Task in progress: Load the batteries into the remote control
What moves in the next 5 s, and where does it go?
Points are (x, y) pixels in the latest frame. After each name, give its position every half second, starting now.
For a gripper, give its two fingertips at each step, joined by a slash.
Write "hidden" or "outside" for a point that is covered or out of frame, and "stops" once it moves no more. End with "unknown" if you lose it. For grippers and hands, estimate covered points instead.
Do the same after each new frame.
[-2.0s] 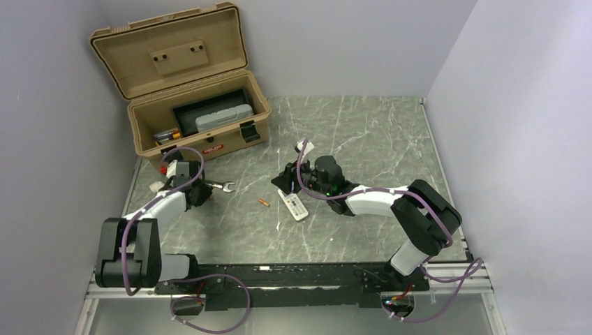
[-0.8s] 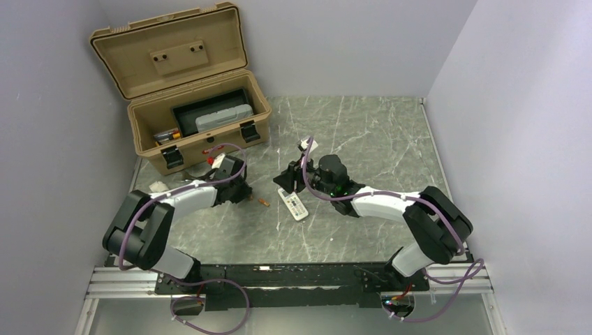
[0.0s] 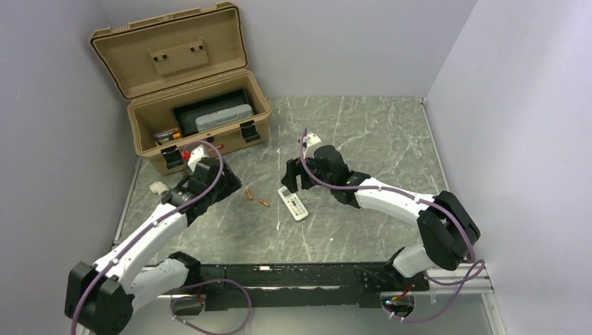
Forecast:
robot's left gripper: (222, 191)/(238, 181) (212, 196)/(232, 185) (211, 204)/(230, 194) (207, 215)/(226, 204) (210, 217)/(230, 208) (211, 218)/(232, 209) (213, 217)/(233, 209) (224, 211)/(244, 203) (229, 206)/(248, 198) (243, 200)/(257, 188) (263, 202)/(278, 189)
robot's right gripper: (282, 181)/(299, 173) (291, 202)/(308, 195) (286, 213)/(299, 206) (284, 213)/(295, 208) (283, 219)/(294, 214) (290, 223)/(302, 218) (296, 222)/(309, 218) (303, 218)/(306, 217) (307, 218)/(310, 217) (303, 217)/(307, 215) (300, 214)/(304, 211)

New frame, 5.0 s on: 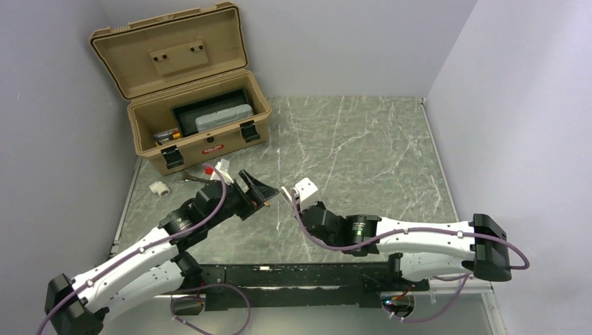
white remote control: (291, 203) (289, 204) (290, 205) (292, 204) (291, 203) (284, 205) (269, 210) (271, 209) (277, 207) (282, 205) (284, 204)
beige battery cover: hidden hidden hidden hidden hidden hidden (274, 221) (278, 220) (284, 219) (289, 217) (290, 217)
robot's left gripper: (263, 202)/(277, 190) (276, 195)/(292, 181) (281, 199)/(294, 188) (287, 196)/(290, 193) (288, 196)/(291, 193) (283, 198)/(286, 195) (261, 206)/(264, 204) (256, 201)/(259, 201) (272, 197)/(274, 199) (277, 194)/(279, 196) (278, 189)/(280, 191)
robot's right gripper: (300, 213)/(304, 210) (300, 216)/(305, 212) (301, 214)/(305, 210) (302, 213)/(306, 209) (301, 215)/(306, 209) (287, 221)/(299, 209) (305, 186)/(327, 176) (292, 209)/(301, 199) (290, 216)/(294, 203) (291, 218)/(292, 209) (291, 216)/(291, 214)

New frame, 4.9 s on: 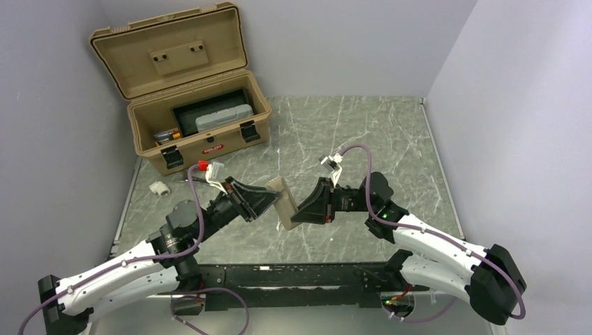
white remote control: (284, 204) (285, 205) (285, 206) (285, 207) (282, 208) (274, 212) (276, 215) (277, 217) (278, 219) stops
beige battery cover: (290, 217) (290, 217) (290, 218) (290, 220) (288, 221) (281, 223) (282, 226) (283, 228) (285, 230) stops
robot's left gripper: (278, 189)/(280, 191) (279, 184)/(286, 188) (284, 185)/(289, 187) (288, 189)/(290, 191) (285, 192)/(288, 193) (272, 197)/(275, 195) (274, 199)/(276, 198) (277, 201)/(279, 199) (282, 204)/(284, 202) stops
robot's right gripper: (291, 216)/(291, 214) (291, 217)/(291, 215) (292, 218)/(292, 216) (292, 218)/(292, 216) (293, 217)/(295, 206) (304, 206)/(310, 190) (304, 215)/(304, 201) (298, 225)/(296, 217) (290, 235)/(287, 228) (292, 237)/(289, 229) (291, 240)/(287, 232)

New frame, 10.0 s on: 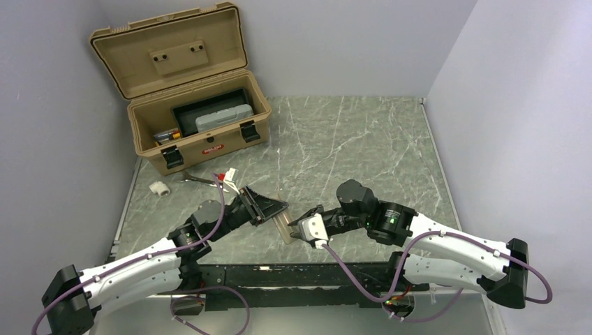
robot's right gripper: (291, 234)/(288, 225) (291, 234)/(289, 225) (292, 233)/(289, 225) (292, 233)/(289, 224) (292, 233)/(290, 224) (292, 236)/(289, 225) (292, 239)/(289, 228) (293, 244)/(288, 228) (290, 237)/(288, 222) (293, 209)/(304, 194) (286, 217)/(301, 204)

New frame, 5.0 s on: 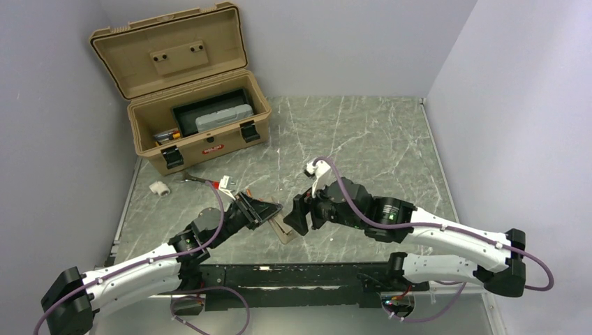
white remote control: (277, 221) (277, 221) (277, 221) (277, 221) (267, 222) (258, 223) (250, 224) (245, 225) (243, 225) (243, 215) (232, 207)
beige battery cover: (284, 229) (284, 229) (284, 229) (286, 229) hidden hidden hidden hidden hidden (306, 229) (306, 229)
robot's left gripper: (279, 206)/(281, 204) (279, 207)/(281, 205) (278, 207)/(280, 205) (278, 207)/(280, 205) (277, 208)/(279, 206) (262, 207)/(265, 205) (242, 209)/(246, 207) (239, 209)/(243, 207) (238, 210)/(242, 207) (241, 204)/(245, 202) (225, 190)/(228, 187)
robot's right gripper: (285, 219)/(300, 205) (279, 230)/(295, 215) (280, 230)/(290, 220) (281, 230)/(288, 223) (283, 232)/(288, 227) (297, 217)/(303, 214) (307, 223)/(312, 220) (304, 228)/(310, 224) (300, 229)/(313, 221) (286, 216)/(299, 206) (270, 217)/(279, 207)

